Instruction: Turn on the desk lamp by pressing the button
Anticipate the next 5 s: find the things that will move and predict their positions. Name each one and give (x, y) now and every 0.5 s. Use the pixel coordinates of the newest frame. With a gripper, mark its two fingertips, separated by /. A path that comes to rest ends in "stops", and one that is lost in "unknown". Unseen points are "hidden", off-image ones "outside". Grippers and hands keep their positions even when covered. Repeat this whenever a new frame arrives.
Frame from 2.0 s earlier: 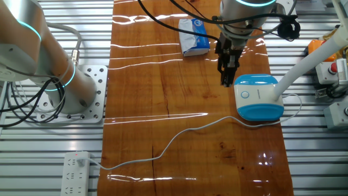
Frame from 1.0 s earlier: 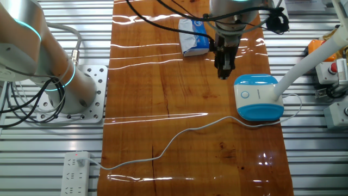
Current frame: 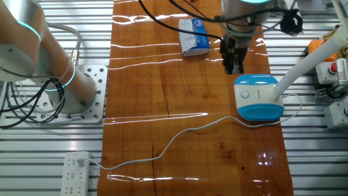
gripper: (228, 74)/(228, 74) (238, 85)/(238, 85) (245, 89)/(245, 89) (244, 93)/(244, 93) (246, 96)/(246, 96) (254, 96)/(254, 96) (252, 96)/(252, 96) (252, 94)/(252, 94) (251, 95)/(251, 95) stops

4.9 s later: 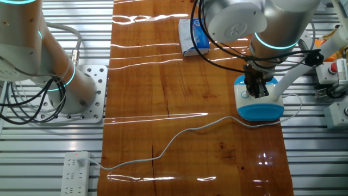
gripper: (250, 96)/(250, 96) (248, 97)/(248, 97) (245, 97)/(245, 97) (245, 97)/(245, 97) (245, 98)/(245, 98) (247, 96)/(247, 96) (245, 91)/(245, 91) (244, 83)/(244, 83) (238, 71)/(238, 71) (230, 67)/(230, 67) (230, 67)/(230, 67)

